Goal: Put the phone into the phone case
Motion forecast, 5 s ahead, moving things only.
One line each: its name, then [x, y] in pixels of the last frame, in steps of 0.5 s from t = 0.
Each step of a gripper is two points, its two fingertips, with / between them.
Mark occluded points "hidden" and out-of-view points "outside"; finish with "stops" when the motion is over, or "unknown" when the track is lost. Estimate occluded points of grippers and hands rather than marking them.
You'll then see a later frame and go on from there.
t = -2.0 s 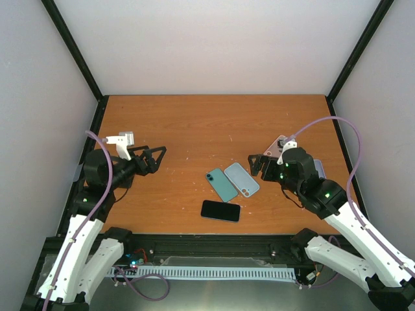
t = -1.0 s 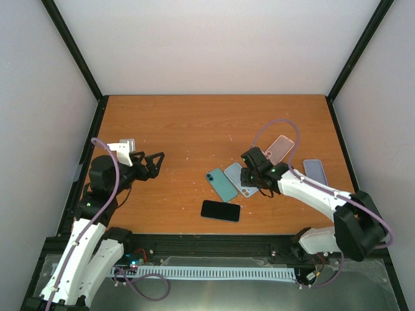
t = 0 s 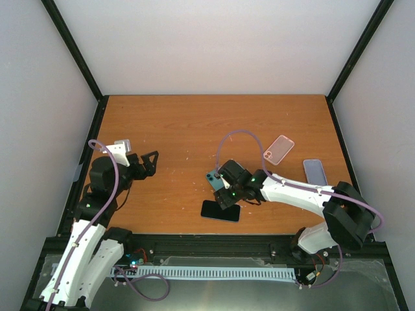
black phone: [220, 211] [220, 211] [220, 211] [220, 211] [220, 211] [220, 211] [220, 210] [219, 209] [217, 205] [215, 205] [220, 202]
teal phone: [222, 185] [222, 185] [220, 185] [210, 177] [207, 172] stops
robot's right gripper: [217, 200]/[232, 190] [216, 209]/[233, 195] [216, 211]/[234, 197] [200, 203]/[218, 191] [203, 212]/[219, 196] [212, 222]/[225, 202] [213, 219]/[225, 199] [206, 208]/[219, 196] [208, 210]/[224, 197] [209, 212]/[222, 198] [213, 209]/[225, 197]

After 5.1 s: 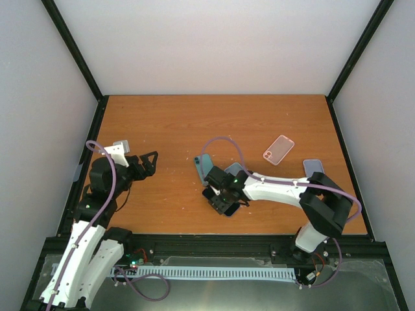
black phone: [221, 201] [238, 180] [243, 176] [242, 179] [242, 179] [241, 179] [228, 184] [220, 187] stops
light blue phone case: [242, 180] [242, 180] [242, 180] [241, 180] [241, 180] [240, 180] [228, 185] [219, 188] stops
robot's left gripper: [137, 157]/[157, 153] [137, 157]/[157, 153] [137, 157]/[156, 153] [137, 157]/[156, 153] [139, 157]/[158, 154] [160, 170]/[172, 166] [169, 174]/[178, 171] [175, 179]/[181, 176] [194, 188]/[200, 186] [201, 187]/[207, 184] [207, 189]/[212, 187]
robot's right gripper: [215, 206]/[227, 193] [236, 178]/[251, 170] [237, 182]/[251, 173] [235, 183]/[249, 174] [232, 182]/[250, 170] [231, 186]/[251, 178] [217, 195]/[231, 190] [219, 188]/[228, 186] [218, 183]/[226, 182] [222, 185]/[230, 184] [221, 184]/[225, 184]

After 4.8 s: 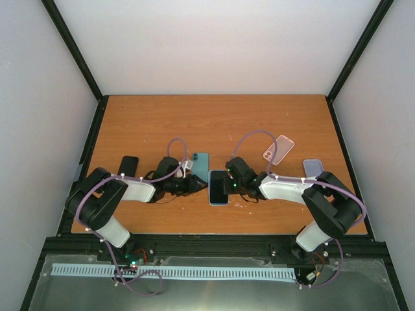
black phone: [219, 188] [217, 187] [218, 187] [217, 187] [216, 187] [212, 187] [210, 186] [210, 186] [210, 176] [211, 169] [212, 167]
light blue phone case: [219, 188] [217, 188] [218, 187] [217, 187] [216, 187] [212, 187] [210, 186] [210, 186] [210, 177] [211, 169] [212, 167]
robot's left gripper: [202, 188]/[207, 185] [208, 189]/[213, 188] [209, 189]/[212, 187] [208, 189]/[212, 188] [207, 189]/[211, 188] [204, 189]/[209, 188] [203, 189]/[208, 188] [203, 191]/[209, 189] [199, 185]/[208, 184] [198, 178]/[203, 179] [201, 182]/[203, 182]
robot's right gripper: [222, 185]/[228, 185] [222, 184]/[225, 183] [221, 184]/[229, 183] [220, 192]/[229, 192] [216, 190]/[225, 192] [211, 189]/[218, 192] [212, 191]/[213, 192] [211, 190]/[214, 192] [213, 187]/[214, 188] [216, 177]/[216, 177] [217, 175]/[217, 175]

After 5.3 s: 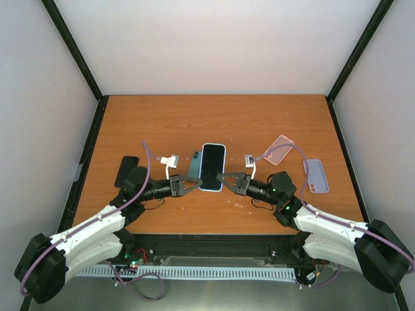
black phone: [212, 167] [211, 171] [209, 178] [213, 177] [225, 170] stops
light blue phone case: [212, 167] [211, 171] [209, 178] [213, 178] [225, 171] stops
robot's left gripper: [201, 182]/[202, 182] [199, 180]/[203, 179] [202, 170]/[204, 170] [191, 170]/[204, 169] [176, 170]/[195, 170] [174, 173]/[193, 173] stops
robot's right gripper: [218, 176]/[218, 176] [217, 179]/[218, 180] [215, 187]/[216, 187] [220, 185]/[221, 185] [230, 176]/[231, 177] [226, 170]/[227, 171] [230, 168]/[239, 172] [269, 155]/[278, 159] [302, 160]/[311, 163] [302, 166]/[315, 171] [302, 169]/[304, 170]

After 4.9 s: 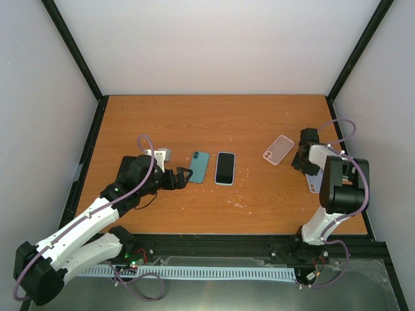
lavender phone case: [316, 176] [307, 175] [253, 190] [214, 199] [201, 202] [201, 211] [201, 211] [201, 211] [199, 211] [209, 208] [220, 199]
second black phone: [126, 172] [126, 172] [126, 172] [126, 172] [126, 172] [127, 172] [127, 172] [132, 178] stops
robot's left gripper: [172, 172]/[192, 172] [166, 170]/[186, 168] [136, 165]/[153, 152] [113, 172]/[124, 152] [113, 168]/[122, 148] [115, 167]/[125, 148] [118, 166]/[128, 147] [127, 169]/[137, 151] [123, 174]/[134, 155] [112, 179]/[125, 160] [119, 182]/[131, 163]
robot's right gripper: [302, 168]/[309, 171] [290, 166]/[291, 166] [242, 187]/[242, 187] [200, 197]/[201, 197] [187, 202]/[187, 201] [196, 220]/[202, 213] [219, 204]/[228, 204] [221, 206]/[229, 207] [217, 206]/[222, 207] [224, 202]/[225, 202] [234, 187]/[235, 187]

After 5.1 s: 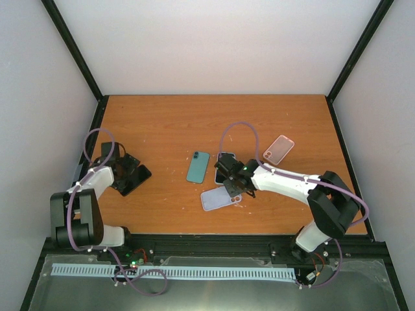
lavender phone case: [221, 198] [226, 188] [223, 187] [221, 185] [222, 187] [223, 204] [219, 215] [214, 211] stops
second black phone: [134, 180] [134, 180] [134, 180] [135, 180] [147, 175] [163, 169] [163, 169] [163, 169] [164, 169] [166, 172] [181, 180]
robot's left gripper: [124, 182]/[136, 163] [146, 185]/[160, 167] [105, 190]/[116, 170] [109, 188]/[120, 169] [139, 184]/[152, 167] [148, 175]/[167, 166] [151, 161]/[172, 159] [153, 162]/[174, 163] [155, 163]/[174, 166] [159, 167]/[175, 168] [182, 178]/[196, 177]
robot's right gripper: [237, 185]/[237, 185] [244, 176]/[244, 176] [240, 175]/[241, 175] [239, 174]/[240, 174] [240, 176]/[241, 176] [232, 185]/[232, 185] [219, 194]/[219, 193] [213, 180]/[219, 171] [223, 166]/[233, 159] [229, 168]/[240, 164] [231, 177]/[242, 177]

